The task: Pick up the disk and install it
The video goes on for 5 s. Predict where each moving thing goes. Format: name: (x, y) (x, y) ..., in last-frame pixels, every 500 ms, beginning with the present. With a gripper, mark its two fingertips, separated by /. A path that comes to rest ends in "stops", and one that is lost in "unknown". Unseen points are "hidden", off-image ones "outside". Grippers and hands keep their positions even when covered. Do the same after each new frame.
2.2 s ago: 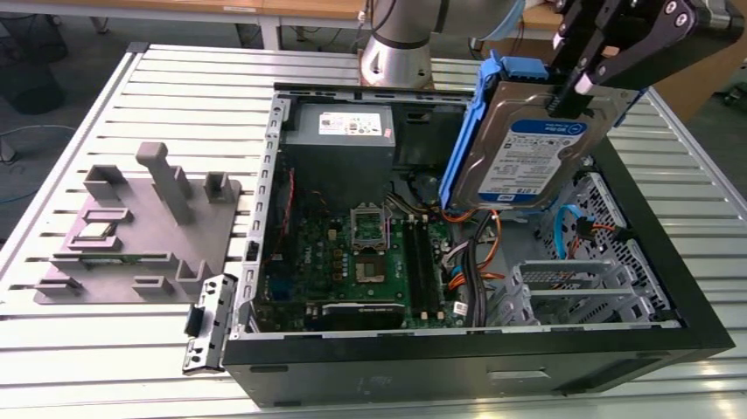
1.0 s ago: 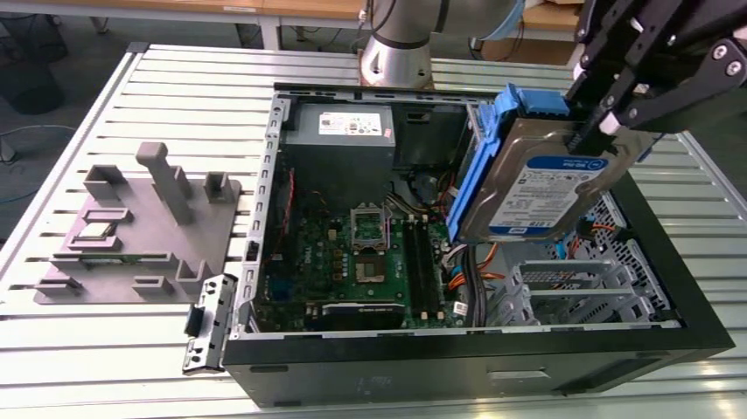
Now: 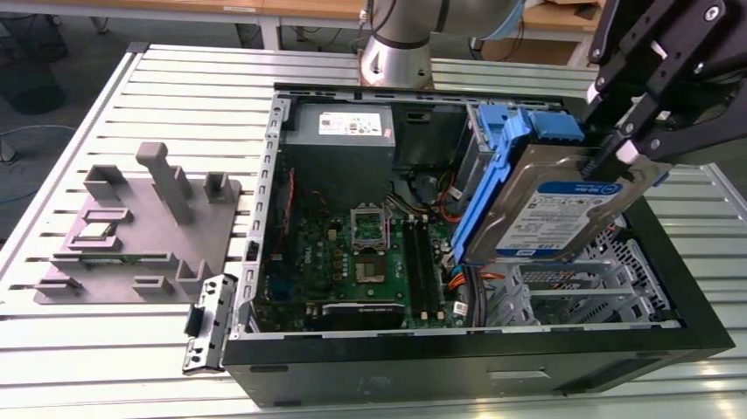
hard disk in blue caddy: (556, 197) (570, 198) (584, 200) (598, 201) (612, 202) (624, 203) (634, 203) (637, 206) (640, 211) (638, 215) (637, 218)
gripper: (577, 143)/(590, 173) (591, 145)/(605, 174) (611, 146)/(627, 175) (628, 147)/(644, 176) (643, 147)/(660, 176) (653, 148)/(671, 176) (666, 148)/(684, 177) (668, 153)/(686, 182) (672, 158)/(689, 186) (668, 164)/(686, 193) (668, 165)/(685, 194)

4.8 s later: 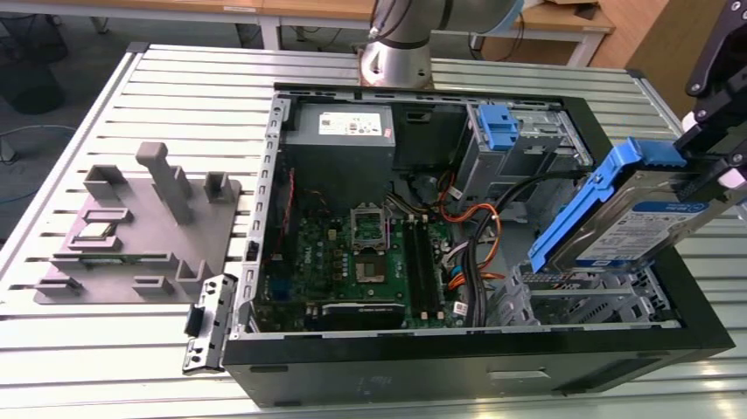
hard disk in blue caddy: (637, 218) (636, 219) (634, 221) (631, 224) (629, 226) (626, 229) (625, 230) (625, 231) stops
gripper: (668, 165)/(685, 193) (666, 167)/(683, 195) (664, 170)/(681, 198) (660, 175)/(676, 203) (657, 178)/(673, 206) (655, 180)/(671, 207) (654, 181)/(669, 209) (654, 182)/(670, 209) (652, 184)/(667, 212) stops

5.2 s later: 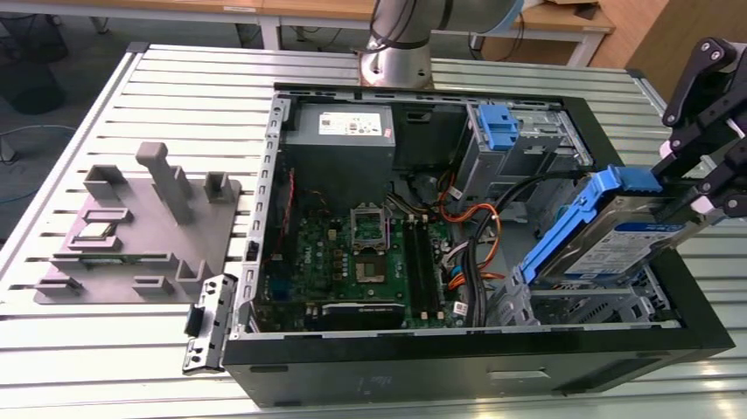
hard disk in blue caddy: (620, 235) (618, 238) (614, 242) (609, 247) (604, 251) (600, 255) (598, 257) (596, 259) (591, 264) (586, 268) (582, 272)
gripper: (648, 188)/(663, 215) (645, 192)/(659, 219) (639, 197)/(653, 224) (633, 204)/(646, 230) (626, 210)/(639, 237) (620, 217)/(632, 243) (617, 220)/(629, 246) (616, 221)/(628, 246) (610, 226)/(622, 252) (605, 232)/(616, 257) (599, 237)/(610, 262)

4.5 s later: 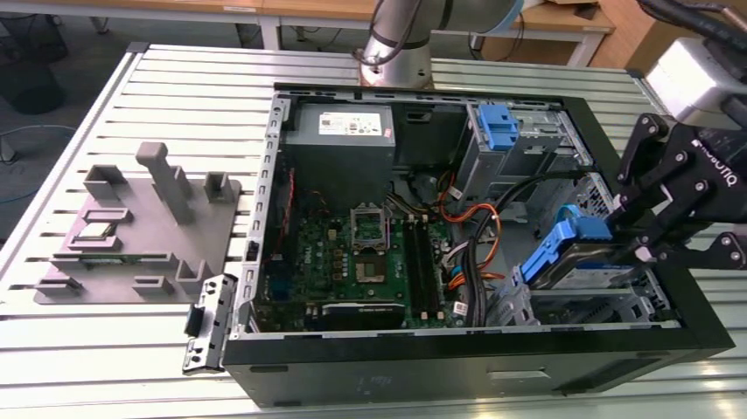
hard disk in blue caddy: (586, 268) (582, 272) (578, 275) (574, 278) (571, 281) (569, 283) (567, 284) (566, 285) (563, 288) (559, 292) (554, 297)
gripper: (605, 232)/(616, 257) (599, 237)/(610, 262) (595, 242)/(605, 267) (591, 246)/(601, 270) (587, 251)/(596, 275) (584, 254)/(594, 278) stops

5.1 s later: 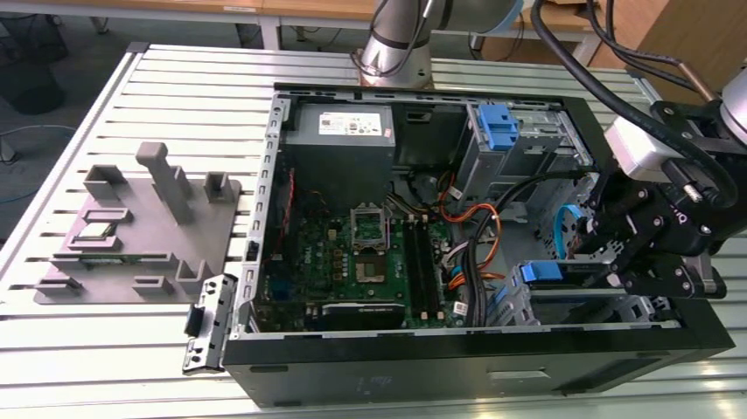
gripper: (582, 252)/(593, 283) (582, 252)/(593, 283) (584, 260)/(590, 275) (587, 267)/(587, 268) (587, 267)/(587, 268) (585, 268)/(586, 268) (583, 269)/(583, 270) (582, 270)/(582, 270) (579, 273)/(579, 273) stops

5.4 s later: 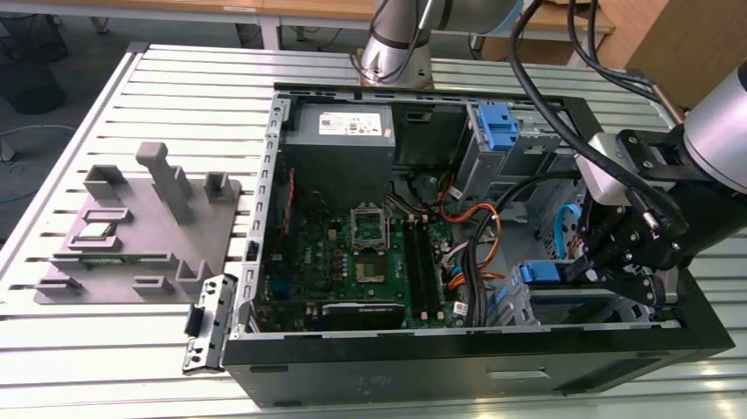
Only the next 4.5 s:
gripper: (575, 276)/(575, 276) (574, 277)/(574, 277) (575, 275)/(575, 276) (582, 269)/(582, 269) (589, 262)/(589, 262) (591, 260)/(591, 260) (589, 257)/(589, 257) stops

